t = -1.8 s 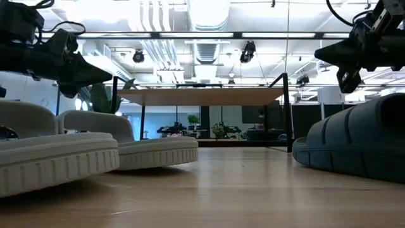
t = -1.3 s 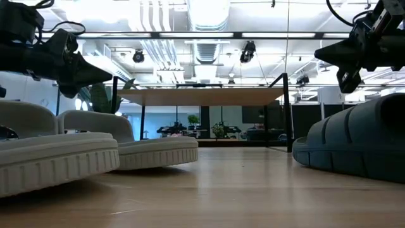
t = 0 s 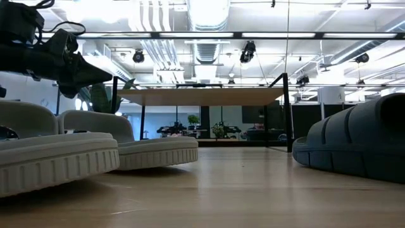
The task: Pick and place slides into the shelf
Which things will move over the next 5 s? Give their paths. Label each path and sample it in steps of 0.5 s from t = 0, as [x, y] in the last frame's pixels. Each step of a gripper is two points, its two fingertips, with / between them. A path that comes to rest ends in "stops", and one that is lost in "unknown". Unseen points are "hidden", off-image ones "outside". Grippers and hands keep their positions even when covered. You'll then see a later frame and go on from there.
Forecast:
black slide sandal: [358, 140] [358, 140] [358, 140] [358, 140] [358, 140] [358, 140] [358, 140] [345, 134] [329, 127] [296, 111] [252, 90]
robot's right gripper: outside outside outside outside [394, 9]/[379, 12] outside outside/[397, 96] [391, 118]/[360, 98] [309, 112]/[306, 105] [257, 17]/[257, 17] outside

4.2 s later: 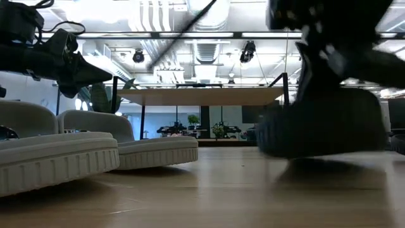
black slide sandal: [323, 124] [278, 103] [234, 81] [190, 60] [191, 68] [193, 76] [193, 80] stops
robot's right gripper: [298, 100]/[297, 99] outside [190, 13]/[190, 13] [185, 51]/[185, 50] [185, 73]/[185, 73] [188, 69]/[187, 69] [191, 77]/[191, 75] [188, 69]/[188, 62] [229, 27]/[235, 28] [322, 11]/[312, 11] outside

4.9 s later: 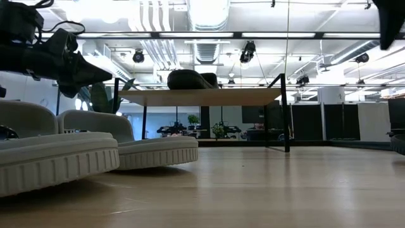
black slide sandal: [192, 80] [192, 80] [192, 80] [192, 80] [192, 80] [192, 80] [192, 80] [192, 80] [189, 79] [182, 79] [182, 79]
black slide sandal: [399, 144] [399, 144] [399, 144] [397, 146] [397, 145] [376, 105] [330, 90] [279, 84] [233, 78] [219, 76] [219, 77]
robot's right gripper: outside/[388, 52] outside outside outside outside [385, 81]/[384, 81] [261, 17]/[261, 16] [232, 62]/[232, 62] [218, 77]/[218, 77] [213, 72]/[213, 72] [218, 78]/[219, 75]

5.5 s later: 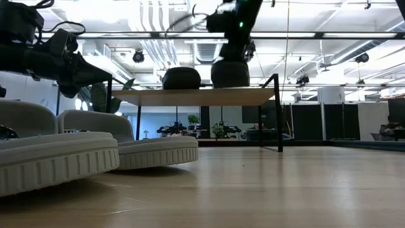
black slide sandal: [230, 74] [221, 73] [219, 74] [219, 74] [219, 75] [219, 74] [219, 74] [219, 73] [219, 72] [224, 75] [220, 74]
robot's right gripper: [228, 64]/[229, 61] [224, 67]/[225, 64] [211, 76]/[211, 73] [204, 72]/[203, 68] [201, 69]/[200, 66] [213, 58]/[214, 56] [225, 59]/[226, 58] [224, 68]/[225, 63] [224, 75]/[225, 71] [217, 72]/[217, 72] [217, 73]/[217, 73]

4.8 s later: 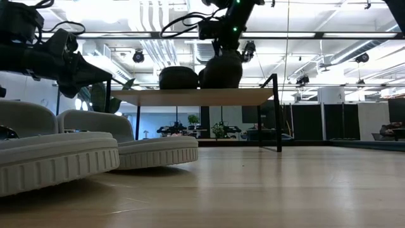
robot's left gripper: [109, 80]/[109, 80] [109, 80]/[109, 80] [109, 80]/[109, 80] [109, 80]/[109, 80] [109, 80]/[109, 80] [109, 80]/[109, 80] [109, 80]/[109, 80] [109, 80]/[109, 80] [109, 80]/[109, 80] [112, 49]/[112, 49] outside
robot's right gripper: [214, 71]/[214, 71] [221, 77]/[221, 74] [221, 71]/[221, 67] [230, 50]/[234, 55] [229, 53]/[230, 53] [220, 70]/[220, 70] [217, 69]/[217, 69] [202, 49]/[202, 49] [187, 35]/[187, 35] [191, 37]/[191, 37] [212, 44]/[212, 44]

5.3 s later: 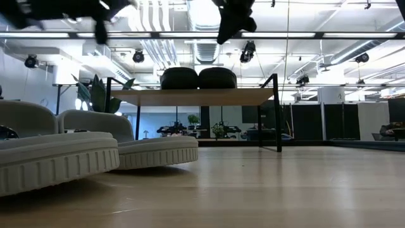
white slide sandal: [127, 143] [127, 143] [127, 143] [127, 143] [127, 143] [127, 143] [127, 143] [127, 143] [148, 136] [185, 124] [214, 114]
robot's left gripper: [146, 19]/[146, 19] [151, 54]/[151, 54] [157, 84]/[157, 84] [154, 78]/[154, 78] [127, 32]/[127, 32] [108, 13]/[108, 13] [36, 10]/[36, 10] outside outside outside outside
robot's right gripper: [219, 44]/[219, 44] [237, 45]/[237, 46] [240, 49]/[240, 49] [241, 54]/[242, 54] [253, 60]/[254, 60] [258, 50]/[258, 50] [205, 47]/[211, 54] [108, 78]/[125, 102] [84, 107]/[95, 127] [159, 103]/[160, 104] [193, 101]/[193, 101]

